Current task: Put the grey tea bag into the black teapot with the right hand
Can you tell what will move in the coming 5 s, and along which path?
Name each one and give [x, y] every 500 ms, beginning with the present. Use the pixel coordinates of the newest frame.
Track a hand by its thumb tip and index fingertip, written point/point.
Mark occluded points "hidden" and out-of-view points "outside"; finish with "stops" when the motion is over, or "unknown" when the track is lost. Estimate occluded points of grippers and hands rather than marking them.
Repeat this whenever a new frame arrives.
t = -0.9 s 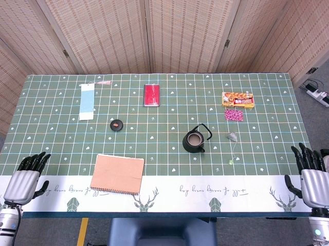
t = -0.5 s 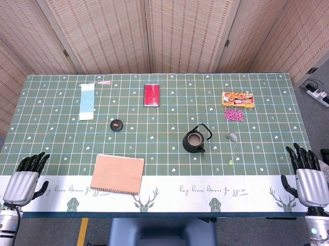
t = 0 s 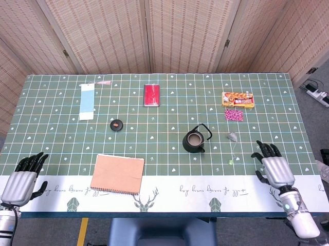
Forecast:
grey tea bag: [232, 137] [232, 137] [232, 137] [232, 137] [232, 137] [232, 137] [232, 137] [230, 142] [221, 163] [212, 144] [193, 153]
left robot hand: [46, 182]/[48, 155] [45, 182]/[47, 155] [44, 182]/[46, 155] [44, 182]/[46, 155] [44, 182]/[46, 155] [44, 182]/[46, 155] [45, 182]/[47, 155] [45, 182]/[47, 155] [44, 181]/[46, 154] [39, 179]/[39, 151] [37, 178]/[36, 149]
right robot hand: [257, 172]/[252, 156] [240, 166]/[235, 155] [233, 165]/[230, 157] [232, 165]/[229, 158] [231, 165]/[229, 160] [232, 164]/[230, 161] [233, 164]/[232, 161] [234, 161]/[233, 159] [230, 154]/[229, 150] [218, 143]/[217, 140] [209, 134]/[207, 130]

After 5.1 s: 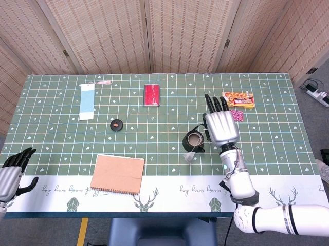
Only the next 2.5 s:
grey tea bag: [189, 156] [192, 140] [194, 140] hidden [194, 140] [194, 140]
right robot hand: [207, 132]/[206, 128] [198, 129]/[196, 125] [197, 135]/[196, 132] [196, 149]/[195, 146] [200, 155]/[198, 152] [242, 161]/[240, 138]

